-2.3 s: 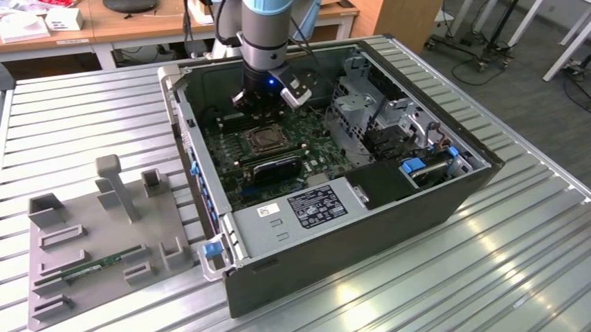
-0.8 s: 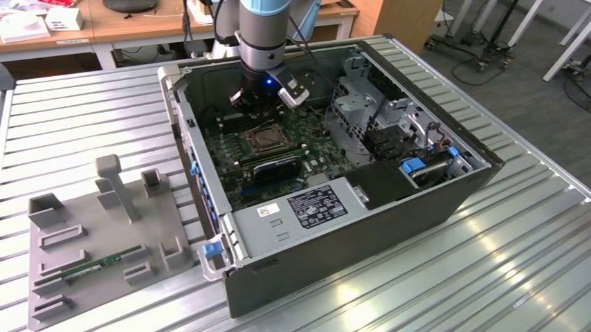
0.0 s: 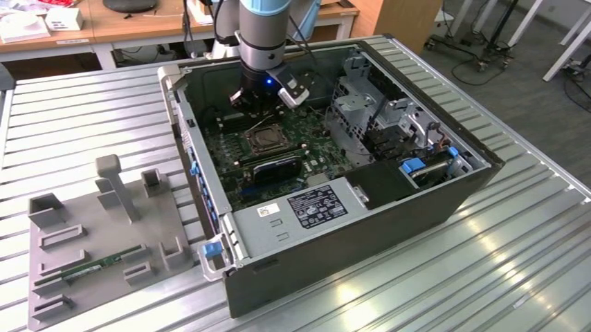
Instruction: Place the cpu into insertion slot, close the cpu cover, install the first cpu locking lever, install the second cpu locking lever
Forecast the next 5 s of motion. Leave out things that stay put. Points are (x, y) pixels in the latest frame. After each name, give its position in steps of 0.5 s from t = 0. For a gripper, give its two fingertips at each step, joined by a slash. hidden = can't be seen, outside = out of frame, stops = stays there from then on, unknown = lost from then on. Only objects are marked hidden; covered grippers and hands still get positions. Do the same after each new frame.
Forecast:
gripper: (259, 124)/(259, 124) (259, 124)/(259, 124) (259, 121)/(258, 122) (256, 120)/(256, 121) (253, 119)/(252, 119) (252, 116)/(252, 116) (252, 114)/(252, 114) stops

